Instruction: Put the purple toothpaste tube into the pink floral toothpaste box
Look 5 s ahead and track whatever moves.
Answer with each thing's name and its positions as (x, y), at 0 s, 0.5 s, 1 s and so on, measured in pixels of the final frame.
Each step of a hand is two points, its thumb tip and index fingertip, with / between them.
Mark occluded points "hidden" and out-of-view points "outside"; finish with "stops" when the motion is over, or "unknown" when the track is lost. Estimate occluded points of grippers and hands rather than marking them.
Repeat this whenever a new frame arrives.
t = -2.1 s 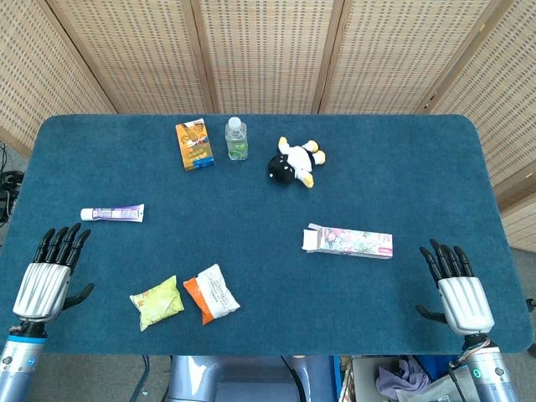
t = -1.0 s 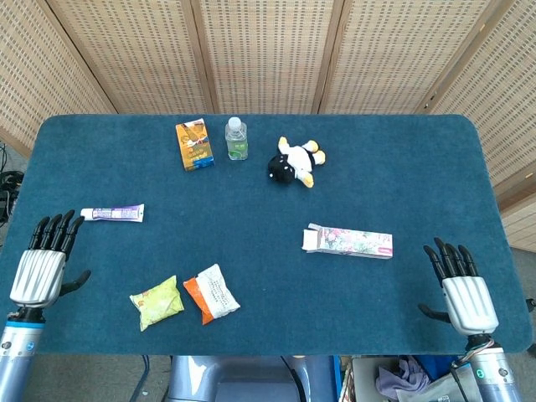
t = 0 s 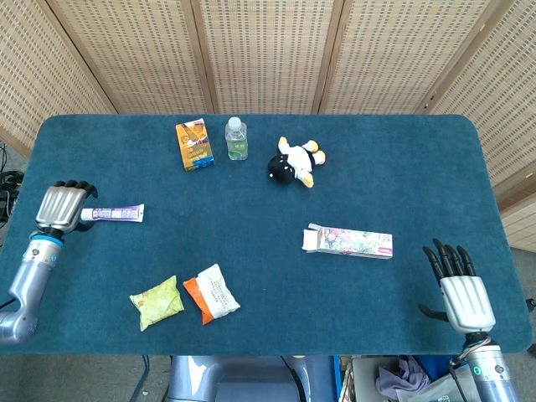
purple toothpaste tube: (113, 214) (113, 214) (113, 214) (115, 214) (120, 214) (126, 207) (133, 202) (138, 203) (137, 201) (136, 200) (132, 200)
left robot hand: (91, 224)/(96, 196) (94, 224)/(98, 201) (97, 226)/(100, 204) (103, 225)/(106, 204) (109, 225)/(110, 206) (117, 217)/(117, 201) (124, 211)/(123, 195) (128, 211)/(127, 195) (127, 210)/(126, 193) (126, 210)/(125, 193) (122, 211)/(122, 193)
right robot hand: (420, 305)/(424, 247) (420, 305)/(425, 247) (421, 305)/(426, 247) (422, 304)/(428, 246) (423, 303)/(429, 245) (423, 302)/(430, 244) (422, 301)/(429, 243) (412, 290)/(416, 232) (385, 274)/(384, 220) (359, 269)/(356, 219) (348, 266)/(344, 220)

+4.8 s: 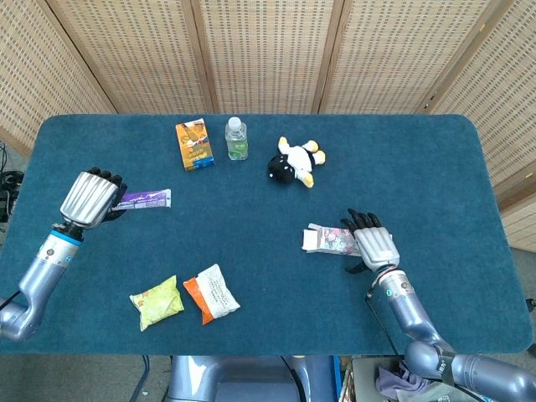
purple toothpaste tube: (135, 200) (129, 201) (134, 203) (153, 209) (186, 225) (205, 238) (210, 243) (219, 249) (226, 250) (233, 250) (238, 252)
pink floral toothpaste box: (349, 242) (349, 242) (351, 247) (337, 247) (321, 250) (312, 252) (307, 253) (304, 255) (303, 256) stops
left robot hand: (125, 210)/(124, 193) (119, 211)/(118, 193) (124, 213)/(123, 195) (143, 219)/(141, 201) (174, 233)/(173, 215) (193, 245)/(193, 227) (198, 250)/(200, 230) (209, 256)/(213, 235) (216, 258)/(218, 237) (223, 257)/(225, 238) (227, 258)/(229, 239)
right robot hand: (346, 269)/(342, 220) (350, 262)/(348, 220) (355, 260)/(359, 230) (343, 262)/(346, 230) (328, 265)/(329, 232) (318, 266)/(320, 234) (314, 267)/(316, 234) (312, 270)/(314, 236) (311, 271)/(313, 237) (309, 272)/(311, 238) (307, 273)/(309, 239)

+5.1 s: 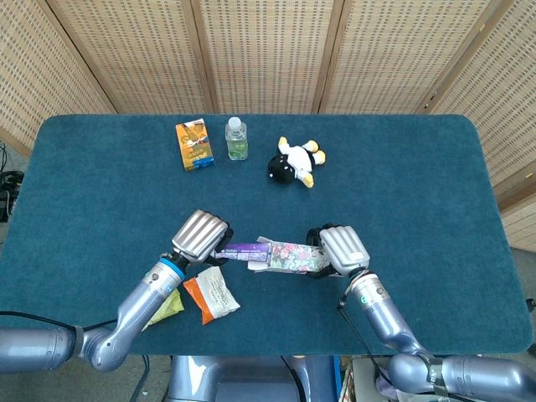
purple toothpaste tube: (239, 252) (246, 248) (260, 244) (278, 243) (286, 238) (297, 224) hidden hidden hidden hidden hidden
pink floral toothpaste box: (299, 258) (298, 256) (295, 253) (299, 249) (303, 244) (309, 234) (329, 224) (354, 232) (383, 261) (393, 278) (394, 289)
left robot hand: (228, 259)/(229, 240) (236, 256)/(238, 236) (244, 251)/(248, 231) (253, 247)/(262, 225) (251, 242)/(268, 217) (245, 235)/(261, 207) (221, 229)/(231, 206) (194, 230)/(200, 209) (161, 243)/(167, 218) (140, 259)/(146, 224) (127, 267)/(133, 224)
right robot hand: (307, 273)/(308, 240) (305, 271)/(308, 238) (301, 269)/(306, 236) (301, 264)/(308, 231) (304, 258)/(312, 226) (314, 249)/(325, 219) (336, 240)/(347, 212) (360, 247)/(371, 220) (385, 274)/(396, 247) (394, 289)/(405, 263) (396, 302)/(405, 270)

